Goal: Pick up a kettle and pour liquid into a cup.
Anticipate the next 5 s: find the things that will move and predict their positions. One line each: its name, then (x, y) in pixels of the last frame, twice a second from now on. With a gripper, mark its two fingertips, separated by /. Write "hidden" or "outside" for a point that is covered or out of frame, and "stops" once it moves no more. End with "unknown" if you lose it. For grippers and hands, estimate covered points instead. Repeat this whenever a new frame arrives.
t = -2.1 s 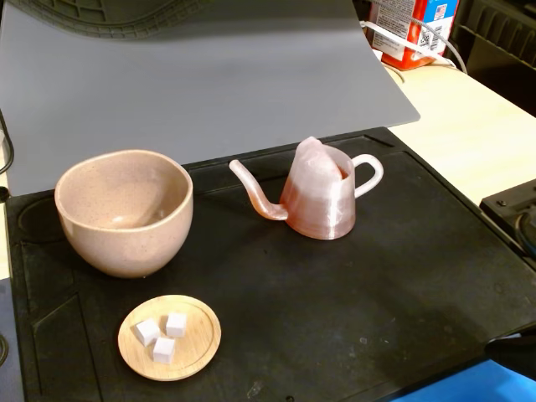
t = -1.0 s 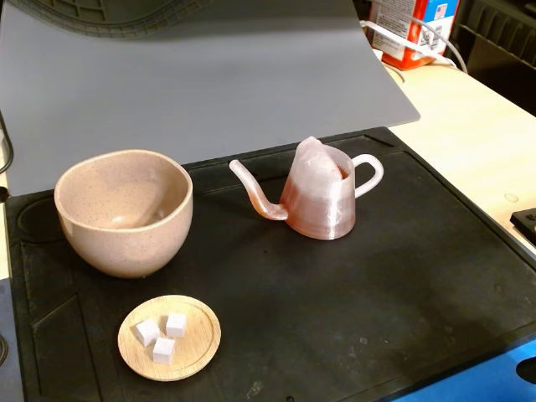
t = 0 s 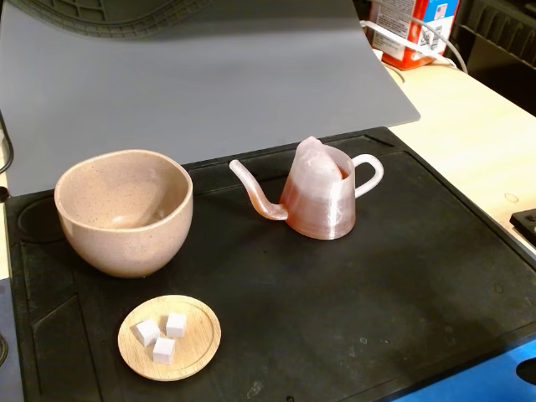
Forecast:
translucent pink kettle: (314, 191) (314, 191) (314, 191) (314, 191) (314, 191) (314, 191) (314, 190) (314, 190) (314, 190) (313, 183) (312, 156)
gripper: outside outside (466, 219)/(448, 219) (439, 207)/(421, 214) (412, 191)/(383, 206) (391, 166)/(363, 180) (370, 158)/(344, 175) (365, 154)/(339, 170) (367, 150)/(345, 163) (366, 153)/(364, 154) (368, 116)/(365, 117)

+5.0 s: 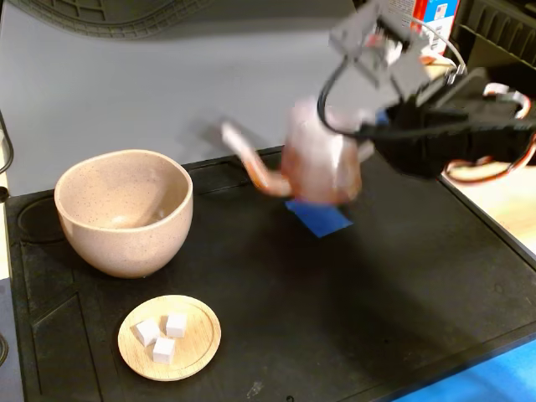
translucent pink kettle: (312, 156) (304, 148) (295, 141) (281, 134) (256, 129) (252, 114) (258, 106) (257, 108) (250, 101) (267, 126) (301, 178)
gripper: (368, 116)/(365, 117) (343, 86)/(341, 87) (340, 74)/(338, 76) (331, 49)/(329, 52) (282, 49)/(280, 52) (290, 23)/(288, 26) (289, 20)/(287, 23) (288, 20)/(286, 23) (289, 39)/(287, 42) (356, 77)/(354, 78) (352, 121)/(350, 123)

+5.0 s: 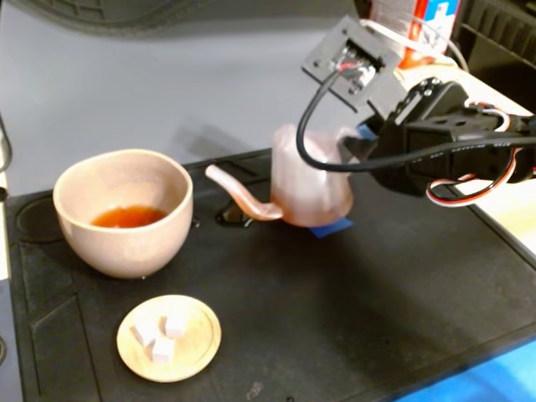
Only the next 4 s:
translucent pink kettle: (301, 178) (310, 183) (312, 190) stops
gripper: (352, 121)/(350, 123) (363, 133)/(361, 135) (360, 137)/(357, 139) (355, 143)/(338, 159) (377, 165)/(359, 182) (451, 101)/(450, 102) (514, 100)/(513, 100) (524, 266)/(524, 266) outside

